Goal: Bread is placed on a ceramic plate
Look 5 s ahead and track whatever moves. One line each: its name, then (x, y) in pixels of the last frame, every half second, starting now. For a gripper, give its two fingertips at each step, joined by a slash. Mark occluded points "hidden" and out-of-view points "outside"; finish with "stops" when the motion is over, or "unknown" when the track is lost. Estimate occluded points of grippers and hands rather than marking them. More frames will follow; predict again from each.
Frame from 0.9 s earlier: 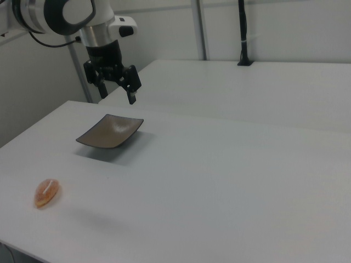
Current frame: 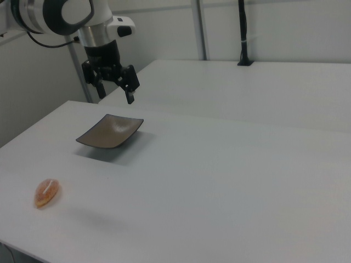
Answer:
gripper: (132, 102)/(106, 98) (115, 109)/(88, 105) (70, 115)/(41, 114) (31, 147)/(2, 151) (38, 161)/(11, 163) (46, 172)/(21, 172) (49, 182)/(24, 181) (56, 188)/(33, 189) (58, 191)/(36, 193) (54, 194)/(42, 195) (50, 195)/(45, 195)

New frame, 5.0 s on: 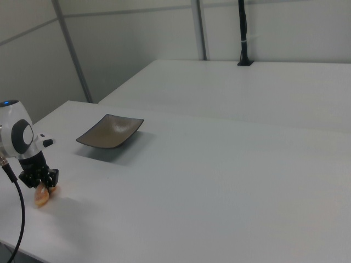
bread roll: (44, 193) (62, 162) (80, 133) (97, 132) (109, 132) (111, 133) stops
gripper: (50, 195)/(45, 195) (60, 170)/(55, 170) (88, 135)/(83, 134) (107, 131)/(102, 130) (119, 132)/(112, 131) (122, 135)/(110, 133) (123, 130)/(104, 127) (121, 103)/(101, 101) (120, 89)/(99, 87) (109, 100)/(89, 94) (118, 107)/(95, 103)

